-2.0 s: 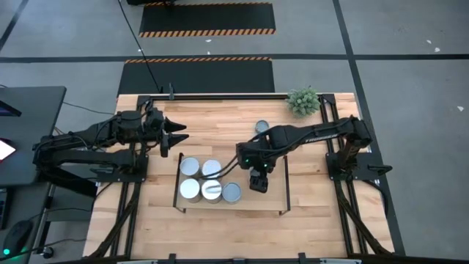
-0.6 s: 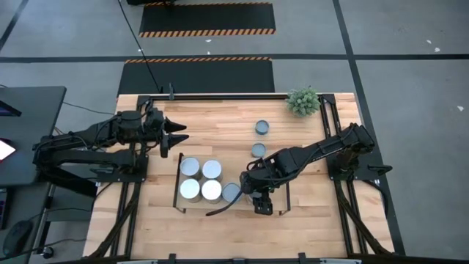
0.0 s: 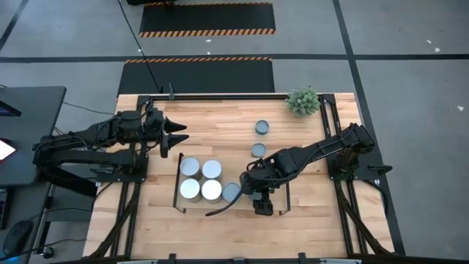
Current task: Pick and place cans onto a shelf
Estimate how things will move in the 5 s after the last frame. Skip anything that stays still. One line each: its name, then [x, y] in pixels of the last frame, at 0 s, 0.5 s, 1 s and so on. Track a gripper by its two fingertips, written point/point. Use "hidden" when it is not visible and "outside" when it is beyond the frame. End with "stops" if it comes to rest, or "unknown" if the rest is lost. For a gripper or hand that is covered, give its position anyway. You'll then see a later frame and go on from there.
robot's right gripper: [255, 207]/[255, 187] [256, 201]/[258, 182] [272, 201]/[271, 181] [264, 201]/[264, 181] [265, 198]/[265, 179] [257, 154]/[260, 137] [254, 146]/[255, 132] [256, 156]/[251, 140] [259, 156]/[254, 140] [259, 155]/[253, 140] [257, 152]/[252, 140]

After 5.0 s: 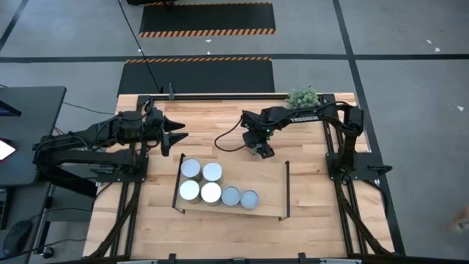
short silver can: [254, 147] [251, 135] [250, 145] [251, 161] [252, 177] [252, 181] stops
robot's right gripper: [257, 152]/[252, 140] [252, 138]/[249, 125] [248, 158]/[246, 144] [253, 181]/[251, 165] [254, 189]/[252, 172] [254, 191]/[252, 171] [256, 190]/[254, 171] [259, 192]/[256, 173] [266, 193]/[262, 175] [259, 160]/[258, 143] [251, 137]/[253, 122]

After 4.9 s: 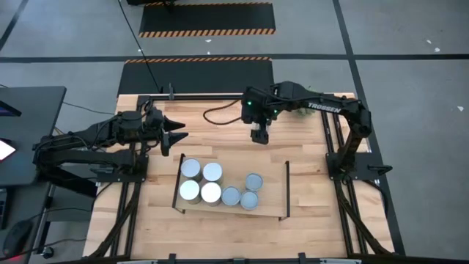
short wide silver can: [231, 197] [231, 197] [231, 197] [231, 197] [231, 197] [231, 196] [231, 195] [233, 189] [235, 183] [241, 178] [261, 180]
robot's right gripper: [251, 138]/[252, 122] [244, 160]/[245, 144] [235, 183]/[237, 163] [232, 200]/[233, 178] [228, 208]/[230, 184] [230, 207]/[231, 183] [230, 204]/[231, 182] [229, 200]/[230, 183] [230, 195]/[231, 178] [239, 182]/[240, 164] [269, 184]/[270, 166]

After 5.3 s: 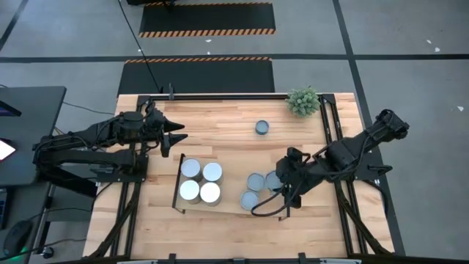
short wide silver can: [275, 181] [262, 177] [265, 177] [266, 190] [259, 192] [255, 193] [254, 197] [254, 201] stops
short silver can: [249, 200] [249, 200] [249, 200] [246, 201] [237, 201] [233, 201] stops
short silver can: [256, 183] [245, 182] [236, 182] stops
robot's right gripper: [274, 191]/[275, 174] [262, 186]/[263, 169] [261, 183]/[263, 167] [269, 203]/[270, 187] [254, 199]/[256, 183] [259, 203]/[258, 185] [256, 212]/[252, 194] [254, 213]/[251, 193] [255, 212]/[252, 189] [267, 203]/[264, 181] [263, 152]/[267, 135]

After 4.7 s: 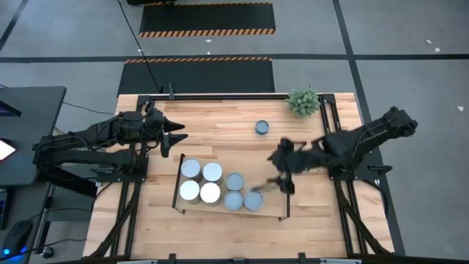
small grey can: [262, 128] [262, 128] [262, 128] [262, 128] [262, 128] [261, 128] [260, 121] [257, 110] hidden hidden hidden
robot's right gripper: [266, 181]/[267, 161] [262, 144]/[266, 128] [265, 139]/[268, 123] [266, 134]/[270, 120] [261, 133]/[265, 119] [258, 132]/[262, 119] [258, 132]/[261, 122] [250, 112]/[262, 107] [246, 110]/[260, 108] [241, 138]/[254, 133] [260, 168]/[273, 159]

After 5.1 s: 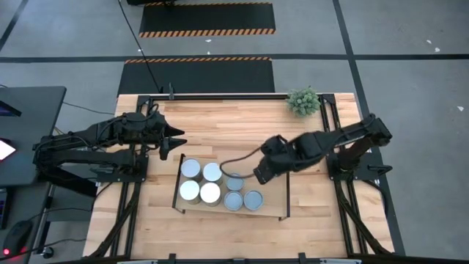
small grey can: hidden [267, 187] hidden [271, 203] stops
robot's right gripper: [260, 170]/[274, 162] [263, 193]/[272, 179] [270, 203]/[274, 185] [270, 214]/[270, 196] [273, 218]/[271, 200] [273, 219]/[270, 199] [272, 219]/[269, 198] [271, 218]/[269, 197] stops

